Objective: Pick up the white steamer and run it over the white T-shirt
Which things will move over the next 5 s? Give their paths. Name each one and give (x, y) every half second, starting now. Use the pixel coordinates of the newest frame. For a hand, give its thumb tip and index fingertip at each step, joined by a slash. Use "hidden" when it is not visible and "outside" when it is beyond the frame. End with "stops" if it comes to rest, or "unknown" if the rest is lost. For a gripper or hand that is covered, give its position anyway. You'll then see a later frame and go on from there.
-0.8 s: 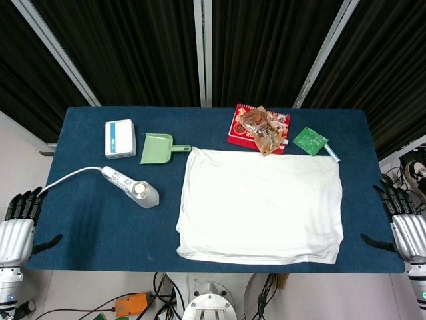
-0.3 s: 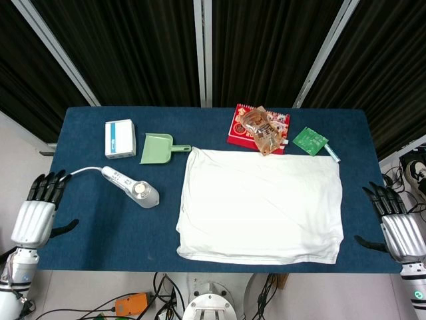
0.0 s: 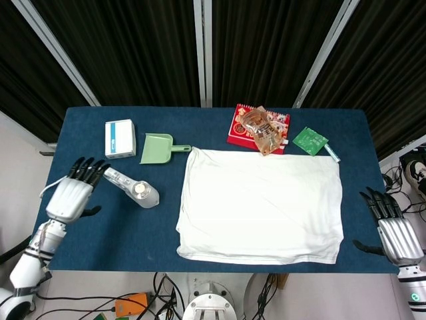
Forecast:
white handheld steamer: (133, 189) (133, 189) (133, 189) (133, 190) (132, 193) (130, 198) (128, 201) (133, 199) (166, 202) (198, 209) (214, 207)
left robot hand: (100, 207)/(110, 165) (112, 201)/(126, 168) (115, 198)/(130, 171) (118, 201)/(128, 176) (121, 206)/(129, 183) (120, 209)/(127, 189) (118, 212)/(124, 195) (125, 212)/(129, 194) (155, 211)/(163, 196) (189, 217)/(196, 204) (204, 215)/(212, 204)
right robot hand: (353, 241)/(360, 192) (352, 242)/(358, 193) (349, 242)/(355, 194) (349, 242)/(355, 194) (350, 242)/(356, 194) (351, 242)/(358, 194) (351, 242)/(359, 194) (346, 246)/(351, 198) (326, 247)/(319, 211) (321, 246)/(308, 219) (324, 244)/(308, 221)

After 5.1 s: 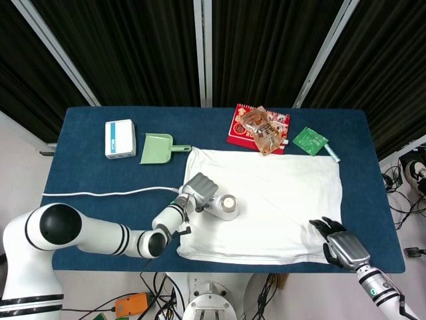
white handheld steamer: (212, 203) (189, 184) (181, 186) (191, 210) (174, 221) (173, 213) (211, 203) (216, 192) (192, 176) (164, 170) (139, 184)
left robot hand: (202, 211)/(210, 200) (182, 193)/(187, 182) (173, 196)/(178, 184) (180, 219)/(187, 207) (163, 229)/(172, 216) (163, 223)/(170, 209) (200, 212)/(208, 199) (207, 200)/(215, 188) (185, 185)/(189, 173) (158, 180)/(162, 167) (133, 195)/(136, 174)
right robot hand: (325, 244)/(310, 221) (327, 242)/(312, 219) (327, 240)/(311, 217) (327, 240)/(311, 217) (326, 240)/(311, 217) (326, 240)/(311, 217) (328, 241)/(314, 217) (329, 241)/(315, 217) (328, 240)/(314, 216) (327, 238)/(313, 213) (336, 230)/(323, 205)

